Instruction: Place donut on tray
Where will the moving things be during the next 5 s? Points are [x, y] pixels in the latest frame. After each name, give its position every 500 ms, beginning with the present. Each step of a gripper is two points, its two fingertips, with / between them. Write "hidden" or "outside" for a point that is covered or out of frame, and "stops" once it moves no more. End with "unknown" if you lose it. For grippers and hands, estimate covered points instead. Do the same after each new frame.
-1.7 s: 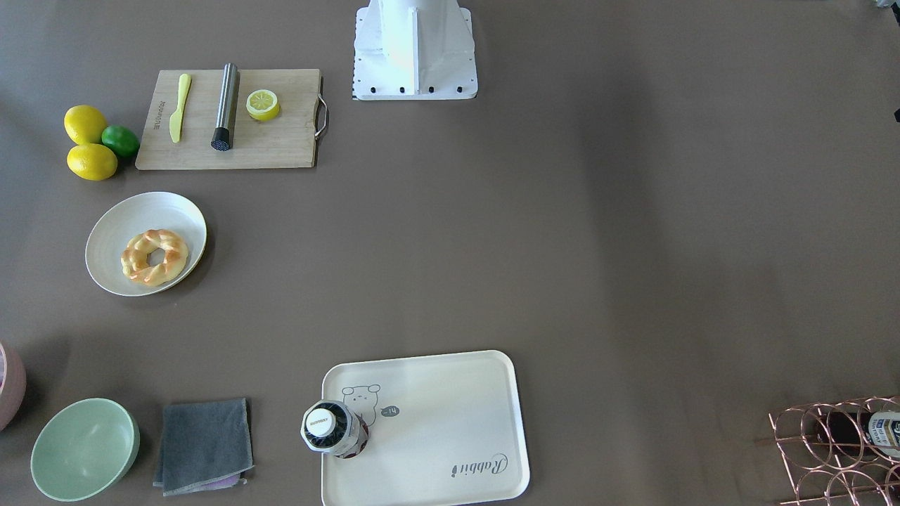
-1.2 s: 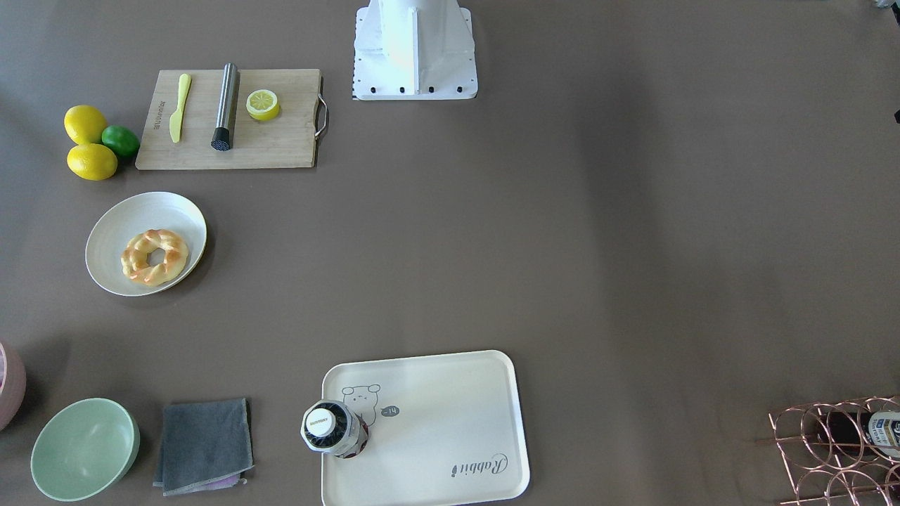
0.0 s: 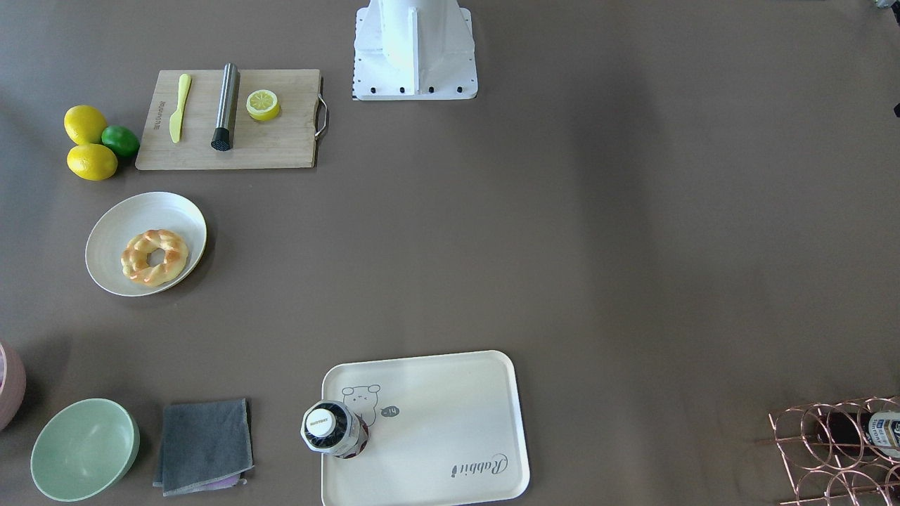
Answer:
white plate with donut: [146, 243] [146, 243] [146, 243] [157, 245] [170, 247] [232, 235] [311, 218] [381, 202] [389, 198] [399, 194] [407, 189]
robot's left gripper: outside/[898, 127] outside/[898, 127] outside/[898, 127] outside/[896, 125] outside/[893, 131] [858, 174]/[812, 163] [695, 188]/[650, 182] [559, 183]/[512, 179] [515, 185]/[468, 180] [493, 183]/[453, 180] [483, 182]/[456, 181]
robot's right gripper: outside [87, 265]/[45, 272] [103, 255]/[70, 260] [97, 255]/[88, 256] [111, 255]/[109, 256] [173, 243]/[171, 243] [270, 221]/[269, 221] [325, 207]/[323, 207] [337, 202]/[335, 203] [342, 198]/[340, 198] [346, 192]/[344, 192]

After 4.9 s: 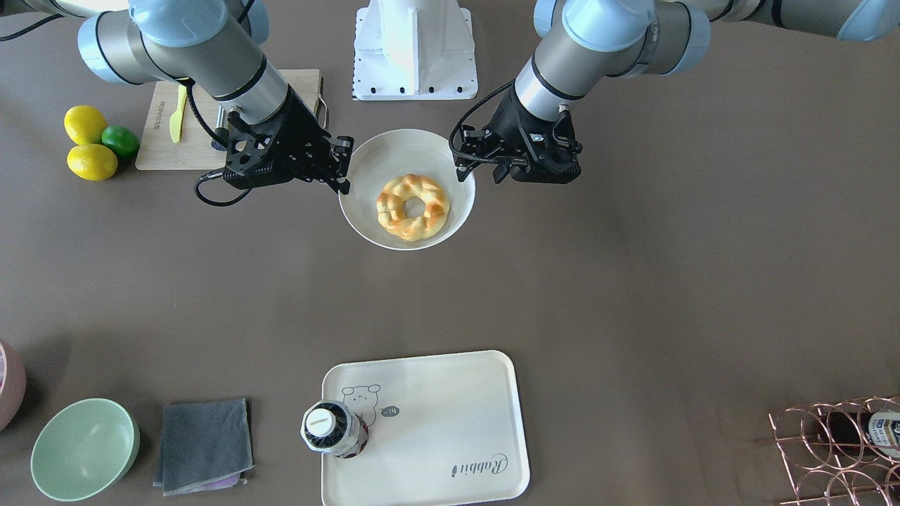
white plate with donut: [406, 190] [411, 187] [416, 184] [431, 212] [444, 274] [454, 360] [457, 411] [451, 416] [447, 419] stops
robot's left gripper: [486, 183]/[456, 181] [468, 180]/[465, 180] [468, 181]/[467, 181] [490, 213]/[488, 213] [532, 307]/[530, 307] [522, 369]/[521, 370] [498, 390]/[497, 390] [492, 394]/[491, 395] [494, 393]/[482, 397] [556, 353]/[514, 360] [703, 280]/[650, 276]
robot's right gripper: [345, 192]/[344, 193] [351, 188]/[350, 189] [359, 182]/[355, 183] [351, 182]/[306, 189] [247, 192]/[198, 198] [155, 194]/[103, 202] [124, 192]/[72, 200] [121, 193]/[69, 201] [116, 193]/[64, 202] [95, 202]/[41, 211] [27, 223]/outside

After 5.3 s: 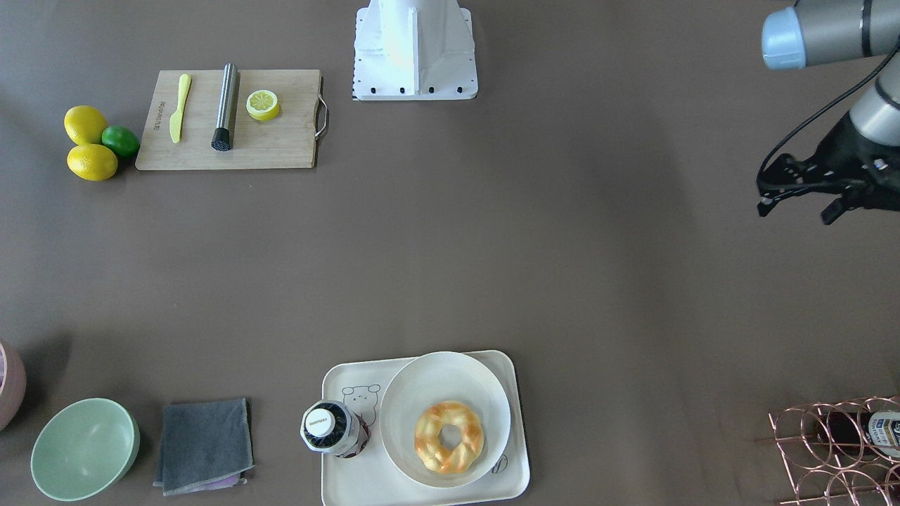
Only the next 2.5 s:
robot's left gripper: [832, 228]/[772, 218] outside/[892, 162] outside outside stops

